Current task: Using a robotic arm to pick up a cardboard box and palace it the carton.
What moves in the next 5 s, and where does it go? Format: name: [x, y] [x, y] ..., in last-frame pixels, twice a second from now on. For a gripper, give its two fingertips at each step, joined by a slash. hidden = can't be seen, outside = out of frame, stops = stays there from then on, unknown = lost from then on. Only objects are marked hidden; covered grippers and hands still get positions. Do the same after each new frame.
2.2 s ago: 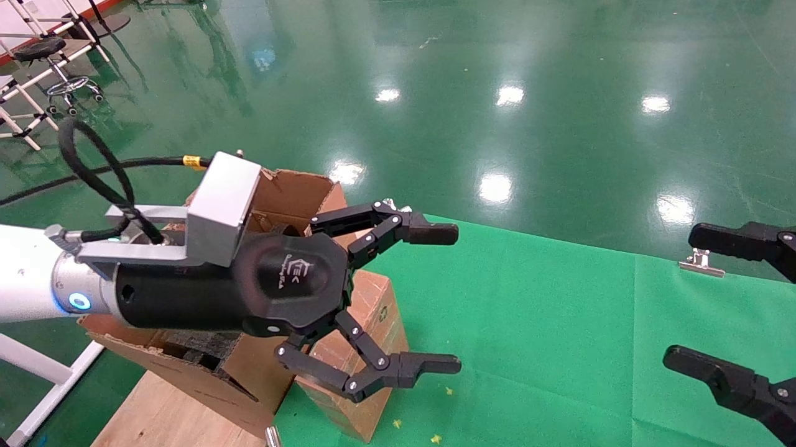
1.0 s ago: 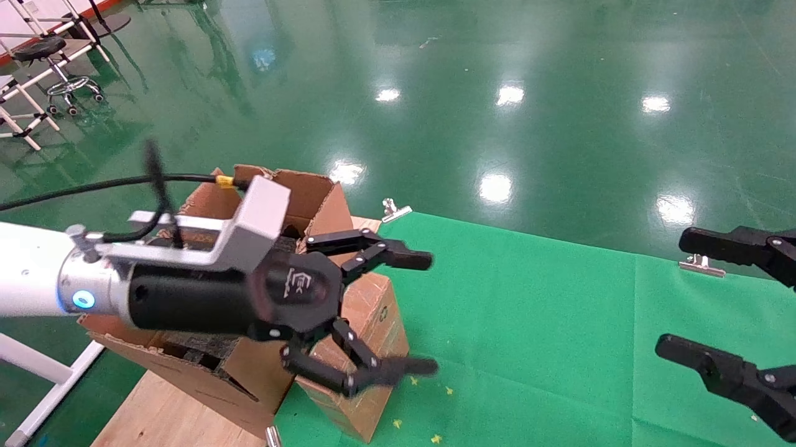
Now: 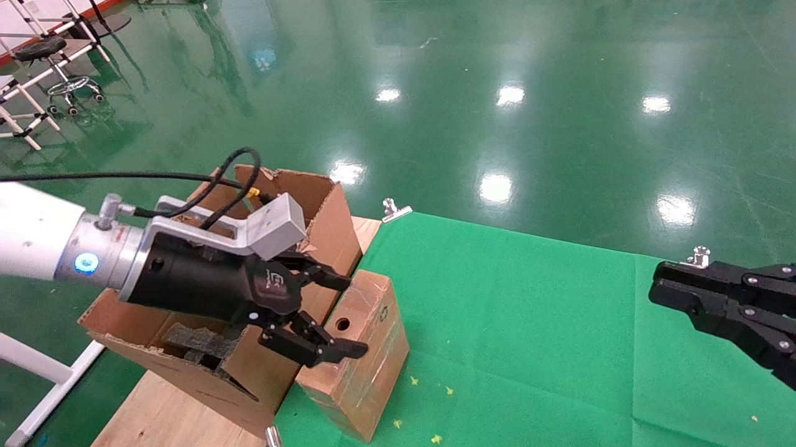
small taped cardboard box: [354, 355] [354, 355] [354, 355] [354, 355] [354, 357] [357, 330] [330, 273] [221, 187] [169, 192] [170, 239] [180, 261]
robot's left gripper: [376, 384]/[369, 319] [364, 381]/[349, 326] [369, 395]/[350, 342] [373, 395]/[353, 344] [373, 391]/[356, 348] [373, 374]/[364, 352] [343, 217]/[337, 209] [217, 131]/[210, 125] [178, 187]/[172, 183] [183, 229]/[176, 226] [182, 256]/[176, 253]

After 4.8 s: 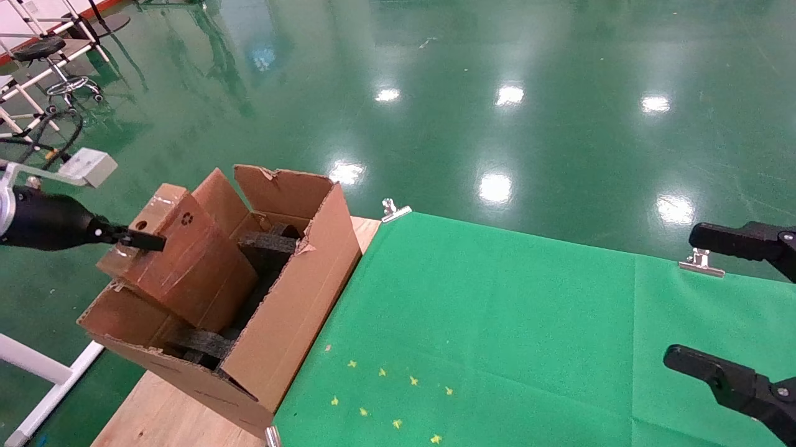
small taped cardboard box: [178, 258] [183, 265] [188, 272] [194, 280] [204, 292] [211, 299] [212, 301] [209, 300] [241, 324] stops
robot's left gripper: [184, 247]/[177, 244] [183, 263]/[177, 260] [189, 264]/[183, 261] [206, 274]/[200, 272] [221, 289]/[216, 286] [231, 301]/[226, 299] [233, 306]/[228, 304] [227, 302]/[217, 297] [234, 282]/[211, 272] [276, 198]/[244, 187] [335, 144]/[307, 140]

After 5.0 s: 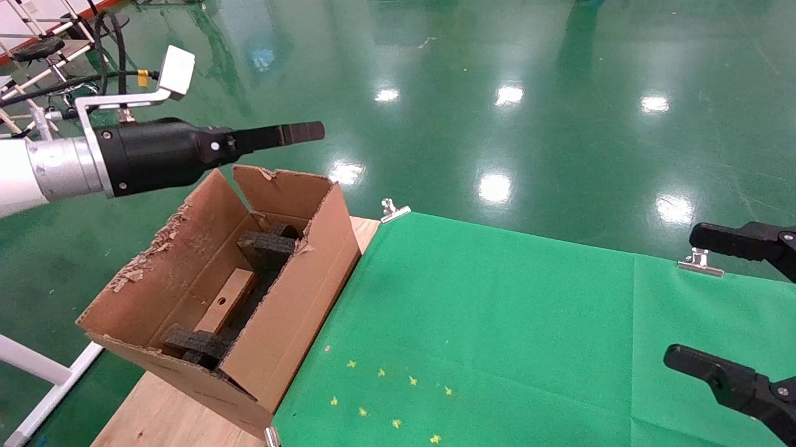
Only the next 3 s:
robot's left gripper: [335, 144]/[307, 140] [359, 150]/[333, 142] [402, 188]/[379, 160] [444, 249]/[426, 190] [479, 346]/[471, 242] [497, 442]/[500, 296] [497, 434]/[498, 291]

